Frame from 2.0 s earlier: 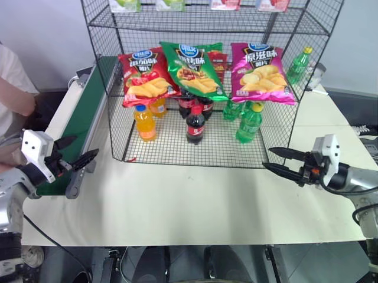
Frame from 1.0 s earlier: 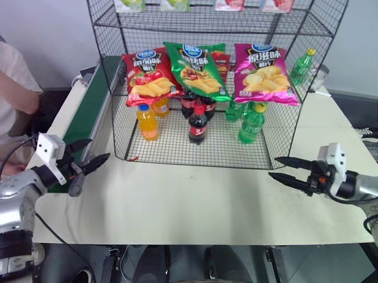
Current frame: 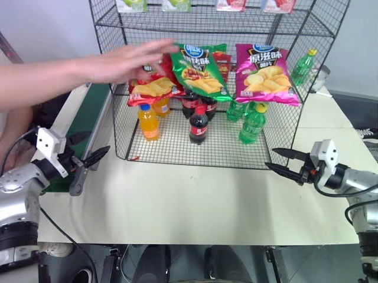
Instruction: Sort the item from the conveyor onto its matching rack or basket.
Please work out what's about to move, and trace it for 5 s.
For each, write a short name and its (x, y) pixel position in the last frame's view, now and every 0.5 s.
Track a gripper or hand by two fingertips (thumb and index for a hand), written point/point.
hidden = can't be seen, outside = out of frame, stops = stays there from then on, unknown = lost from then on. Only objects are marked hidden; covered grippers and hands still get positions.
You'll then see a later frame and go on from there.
green chip bag: (198, 73) (131, 62) (7, 96) (1, 131) (13, 92) (50, 46) (97, 63) (102, 73) (97, 82) (90, 95) (83, 110)
left gripper: (92, 132)/(110, 146) (90, 142)/(109, 156) (87, 142)/(107, 154) (89, 143)/(108, 156) (90, 144)/(109, 157) (92, 145)/(110, 159) (94, 148)/(111, 162) (90, 151)/(109, 164) (77, 150)/(100, 163) (55, 153)/(82, 166) (22, 166)/(51, 175)
right gripper: (272, 149)/(265, 163) (270, 157)/(263, 172) (269, 153)/(263, 167) (262, 148)/(255, 162) (262, 149)/(256, 162) (260, 150)/(254, 163) (260, 151)/(254, 164) (257, 153)/(251, 167) (252, 154)/(247, 169) (242, 155)/(238, 172) (222, 158)/(220, 183)
human hand: (165, 72)/(178, 48) (84, 37)/(105, 29) (37, 107)/(41, 117) (8, 107)/(16, 99) (18, 98)/(5, 105) (32, 45)/(28, 40) (75, 68)/(76, 63) (26, 101)/(29, 100) (14, 130)/(17, 136) (31, 138)/(35, 144) (33, 137)/(36, 143)

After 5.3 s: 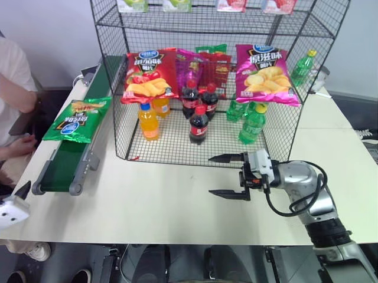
green chip bag: (79, 120) (71, 136) (70, 141) (72, 142) (75, 142) (63, 154) (129, 173) (171, 175) (181, 175) (182, 175) (196, 161)
left gripper: (0, 174)/(31, 180) (28, 153)/(43, 170) (44, 143)/(51, 161) (61, 141)/(63, 152) (66, 144)/(68, 149) (59, 157)/(58, 159) (120, 174)/(117, 174) (157, 174)/(153, 173) (168, 170)/(163, 169) (168, 174)/(158, 164) (144, 173)/(140, 159)
right gripper: (208, 160)/(209, 191) (212, 160)/(211, 191) (214, 160)/(212, 191) (215, 157)/(212, 188) (217, 156)/(213, 186) (220, 151)/(215, 180) (214, 158)/(216, 183) (208, 166)/(211, 189) (200, 177)/(199, 190) (196, 183)/(194, 187) (208, 171)/(207, 174)
human hand: (34, 137)/(37, 142) (34, 137)/(37, 142) (36, 136)/(39, 142) (38, 137)/(42, 142) (38, 138)/(41, 143) (28, 142)/(32, 147) (29, 143)/(33, 147) (29, 148)/(32, 152) outside outside outside

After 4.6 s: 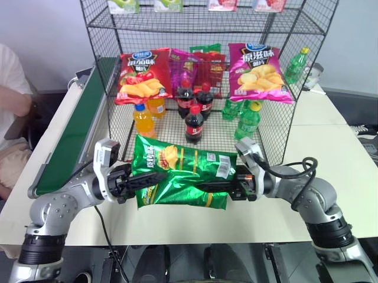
green chip bag: (182, 175) (198, 159) (220, 62) (215, 54) (213, 58) (207, 61) (201, 61) (198, 64) (194, 67) (195, 69) (196, 71)
left gripper: (168, 175)/(157, 163) (141, 173)/(138, 158) (128, 148)/(116, 135) (137, 140)/(118, 121) (137, 134)/(112, 119) (143, 139)/(119, 122) (145, 137)/(121, 120) (147, 138)/(123, 122) (148, 140)/(125, 123) (151, 144)/(128, 126) (114, 155)/(93, 143)
right gripper: (196, 183)/(194, 186) (210, 169)/(209, 172) (235, 78)/(231, 84) (233, 57)/(232, 64) (225, 61)/(223, 67) (220, 67)/(217, 71) (216, 50)/(196, 72) (201, 51)/(185, 75) (187, 53)/(173, 78) (189, 55)/(171, 77) (243, 133)/(234, 153)

